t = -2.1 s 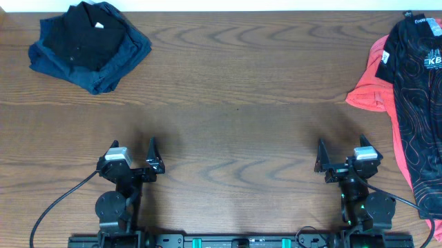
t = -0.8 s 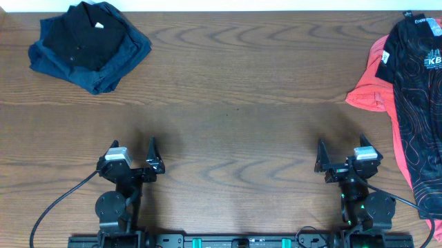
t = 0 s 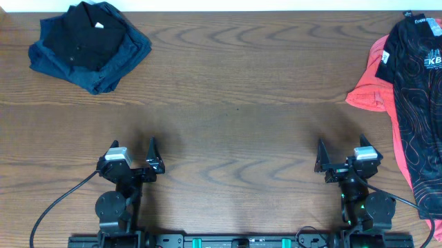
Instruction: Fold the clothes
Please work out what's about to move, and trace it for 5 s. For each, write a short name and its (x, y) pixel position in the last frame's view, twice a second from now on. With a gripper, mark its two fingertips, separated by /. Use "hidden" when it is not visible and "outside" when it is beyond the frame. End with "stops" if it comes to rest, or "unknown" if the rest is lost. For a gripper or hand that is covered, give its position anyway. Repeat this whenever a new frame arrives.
robot's right gripper: (321, 139)/(359, 136) (321, 139)/(359, 136) (297, 152)/(324, 137) (307, 149)/(330, 131) (330, 65)/(366, 67) (364, 39)/(401, 46) (378, 67)/(409, 73) (371, 71)/(393, 76) (372, 71)/(388, 75) (375, 73)/(390, 76) (374, 72)/(386, 76)

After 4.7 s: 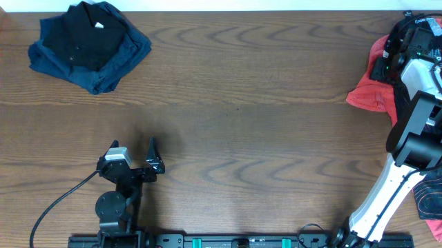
black patterned jersey: (423, 110) (423, 110) (423, 110) (423, 110) (423, 110) (423, 110) (423, 110) (423, 110) (422, 108) (398, 103) (357, 103)
robot's right gripper: (374, 72)/(388, 76) (375, 73)/(386, 76) (377, 74)/(387, 77) (379, 74)/(385, 77) (378, 74)/(386, 77) (380, 75)/(385, 76) (383, 73)/(386, 73) (386, 72)/(386, 72) (404, 39)/(404, 39) (305, 22)/(305, 22) (199, 66)/(199, 66)

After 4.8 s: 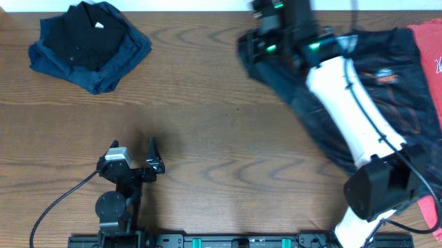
black patterned jersey: (366, 100) (344, 108) (323, 117) (314, 120) stops
robot's left gripper: (118, 142)/(153, 138) (118, 142)/(153, 138) (118, 142)/(153, 138) (118, 142)/(153, 138) (139, 140)/(166, 140) (134, 145)/(165, 139) (143, 159)/(173, 144) (148, 158)/(179, 144) (152, 165)/(182, 153) (155, 160)/(183, 148) (156, 159)/(183, 147)
robot's right gripper: (235, 44)/(235, 44) (162, 96)/(167, 92) (199, 83)/(218, 76) (263, 109)/(302, 105) (280, 123)/(321, 124) (288, 141)/(328, 144) (288, 140)/(327, 145) stops

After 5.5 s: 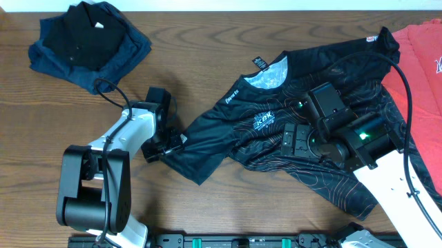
black patterned jersey: (314, 120) (301, 123) (266, 132) (251, 136) (249, 137) (249, 137) (249, 137) (249, 137) (249, 135) (246, 128) (229, 127)
robot's left gripper: (159, 159)/(177, 152) (168, 156)/(168, 156) (118, 165)/(118, 164) (99, 179)/(99, 178) (99, 179)/(99, 178) (99, 179)/(99, 178) (99, 179)/(99, 178) (99, 179)/(99, 178) (103, 176)/(104, 175) (107, 151)/(108, 150) (72, 154)/(73, 153)
robot's right gripper: (285, 141)/(324, 146) (285, 141)/(324, 146) (279, 149)/(316, 153) (271, 176)/(306, 182) (266, 210)/(298, 214) (267, 217)/(294, 221) (263, 212)/(291, 218) (269, 214)/(283, 218) (279, 216)/(279, 216) (285, 156)/(285, 156) (311, 116)/(311, 116)

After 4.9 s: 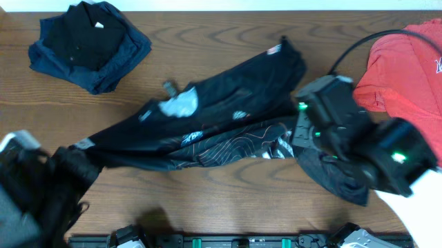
black patterned jersey: (231, 124) (215, 146) (222, 140) (228, 134) (240, 124) (251, 113) (263, 102) stops
robot's left gripper: (78, 152)/(79, 151) (32, 161)/(33, 160) outside outside outside outside (158, 35)/(186, 17) (129, 40)/(164, 23) (104, 101)/(147, 82) (155, 170)/(188, 157) (187, 178)/(216, 170)
robot's right gripper: (306, 120)/(306, 120) (372, 103)/(372, 103) (400, 78)/(400, 78) (387, 76)/(387, 76) (413, 62)/(413, 62) outside (347, 10)/(384, 28) (351, 28)/(393, 47) (341, 62)/(386, 77) (327, 77)/(370, 89) (326, 73)/(369, 84)

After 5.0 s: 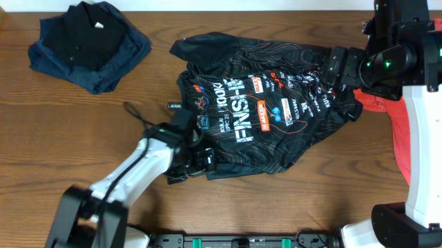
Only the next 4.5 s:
black patterned jersey: (263, 102) (263, 102) (263, 102) (254, 105) (249, 107) stops
robot's left gripper: (187, 178)/(216, 170) (197, 172)/(221, 165) (207, 174)/(219, 172) (193, 174)/(193, 174) (162, 151)/(188, 147) (169, 177)/(193, 174) (179, 178)/(200, 175) stops
robot's right gripper: (326, 73)/(369, 84) (327, 72)/(370, 82) (327, 72)/(370, 83) (321, 78)/(362, 87) (311, 97)/(348, 105) (310, 100)/(347, 108) (315, 84)/(352, 93) (341, 101)/(375, 116) (332, 124)/(357, 138) (340, 125)/(359, 138)

